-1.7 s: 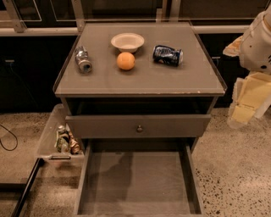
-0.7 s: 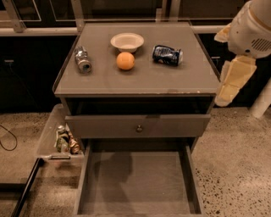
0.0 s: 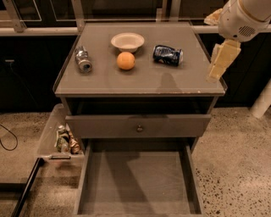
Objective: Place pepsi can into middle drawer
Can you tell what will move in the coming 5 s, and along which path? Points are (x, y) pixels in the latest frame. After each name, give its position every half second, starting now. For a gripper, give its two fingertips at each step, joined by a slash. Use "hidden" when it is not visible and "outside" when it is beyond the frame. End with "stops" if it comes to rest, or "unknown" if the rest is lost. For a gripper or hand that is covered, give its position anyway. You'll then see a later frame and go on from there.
robot gripper with yellow fingers: (211, 80)/(205, 21) (210, 76)/(206, 23) (209, 75)/(205, 23) (198, 71)/(208, 24) (189, 69)/(204, 28) (181, 67)/(198, 35) (176, 67)/(193, 39) (171, 68)/(188, 41) (169, 67)/(183, 44) (167, 64)/(176, 48) (167, 63)/(173, 50)

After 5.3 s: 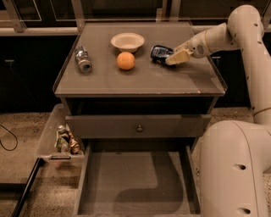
blue pepsi can: (166, 56) (167, 54) (170, 50) (179, 53) (191, 59) (202, 78) (201, 96) (198, 102) (186, 122) (175, 140) (164, 153)
robot gripper with yellow fingers: (167, 62)/(173, 50) (169, 60)/(175, 47) (174, 56)/(180, 42) (183, 61)/(188, 45) (196, 69)/(202, 50) (206, 90)/(213, 70) (204, 106)/(211, 86) (201, 113)/(208, 93) (189, 133)/(196, 114) (178, 150)/(184, 132) (168, 163)/(174, 146)

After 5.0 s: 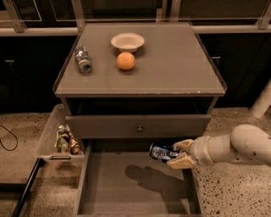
blue pepsi can: (164, 153) (164, 154) (159, 162) (156, 170) (154, 171) (154, 173) (153, 174) (153, 174) (154, 175) (156, 176) (157, 176)
robot gripper with yellow fingers: (168, 163)/(174, 146) (167, 164)/(173, 147) (162, 172)/(168, 155) (158, 179)/(164, 163) (155, 181)/(162, 164) (155, 182)/(162, 166) (155, 183)/(161, 166) (155, 183)/(161, 166) (155, 183)/(161, 166) (156, 192)/(167, 158) (161, 197)/(172, 155)

